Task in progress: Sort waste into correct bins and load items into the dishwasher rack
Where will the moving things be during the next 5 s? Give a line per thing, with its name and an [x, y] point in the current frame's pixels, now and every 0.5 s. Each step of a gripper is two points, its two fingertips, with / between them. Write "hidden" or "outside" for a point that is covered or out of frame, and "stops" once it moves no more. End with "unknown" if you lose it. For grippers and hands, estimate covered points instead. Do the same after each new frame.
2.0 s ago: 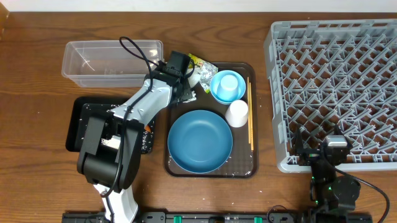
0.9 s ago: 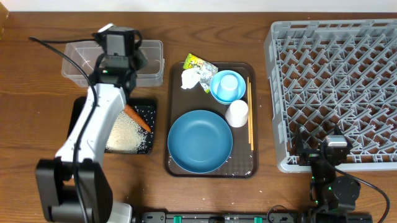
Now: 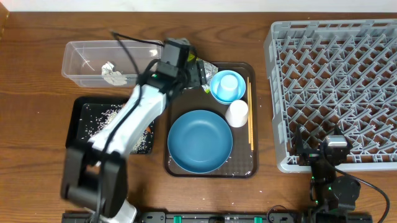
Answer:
large crumpled white tissue: hidden hidden hidden [185, 32] hidden hidden [122, 67] stops
yellow and silver wrapper: [203, 69] [203, 69] [204, 69] [204, 68] [203, 68] [203, 68] [203, 68] [204, 68] [205, 69] [206, 71] [176, 31]
robot's left gripper: [181, 74]/[203, 70] [178, 72]/[199, 74] [186, 78]/[192, 79] [186, 47]/[186, 47] [133, 40]/[143, 38] [131, 50]/[156, 44] [180, 68]/[203, 66] [187, 81]/[208, 76] [193, 84]/[208, 79] [203, 84]/[204, 84] [182, 43]/[183, 43]

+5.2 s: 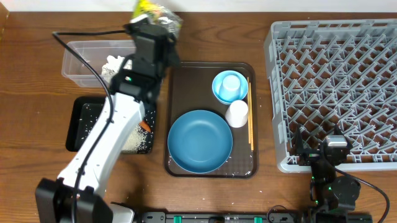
yellow and silver wrapper: [158, 18] hidden [132, 61] stops
robot's left gripper: [159, 44]/[160, 43] [108, 57]/[115, 52] [101, 74]/[124, 58] [101, 79]/[125, 61] stops
robot's right gripper: [298, 126]/[333, 126] [298, 126]/[333, 126] [298, 126]/[333, 126] [298, 126]/[333, 126] [298, 126]/[333, 126] [298, 126]/[333, 126] [295, 126]/[329, 125] [268, 148]/[275, 137] [273, 145]/[283, 134] [270, 106]/[302, 106] [228, 111]/[259, 106]

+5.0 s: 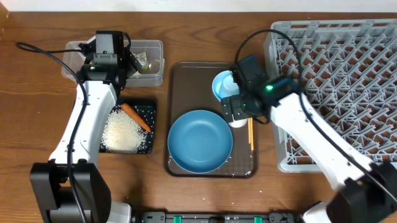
pale pink cup: [237, 113] [237, 113] [237, 113] [255, 95] [280, 79] [338, 75] [378, 94] [382, 111] stops
robot's right gripper: [228, 111]/[259, 105] [226, 114]/[254, 109] [228, 112]/[247, 110] [236, 104]/[255, 103] [278, 73]/[301, 77] [339, 69]/[362, 79] [384, 80]/outside [381, 94]/outside [365, 68]/[386, 85] [262, 59]/[288, 61] [224, 71]/[248, 69]

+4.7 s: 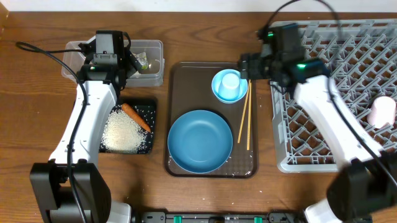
light blue cup: [230, 85] [230, 85] [230, 85] [230, 84] [243, 74] [313, 52] [390, 75] hidden hidden hidden hidden
robot's right gripper: [237, 64]/[262, 63] [219, 75]/[243, 72] [221, 84]/[245, 81] [216, 84]/[235, 81] [229, 74]/[248, 72] [320, 34]/[342, 40] outside outside outside outside outside

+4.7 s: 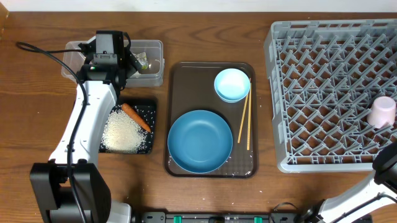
robot's right gripper: outside outside outside outside [396, 98]/[396, 98] [391, 123]/[391, 123] [382, 131]/[382, 131] [378, 133]/[378, 133] [350, 128]/[350, 128] [347, 118]/[347, 118] [270, 81]/[296, 83]

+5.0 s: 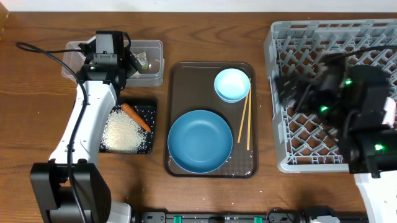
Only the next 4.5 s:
dark blue plate: [200, 141] [200, 141] [200, 141] [200, 141] [201, 137] [215, 120] [282, 48] [325, 26] [328, 28] [330, 29]
robot's right gripper: [270, 81]/[296, 83] [201, 127]/[225, 117] [167, 165]/[185, 150] [175, 167]/[186, 158] [179, 164]/[180, 163] [180, 133]/[180, 133] [275, 40]/[275, 40] [323, 20]/[323, 20] [325, 21]/[325, 21] [348, 23]/[347, 25]

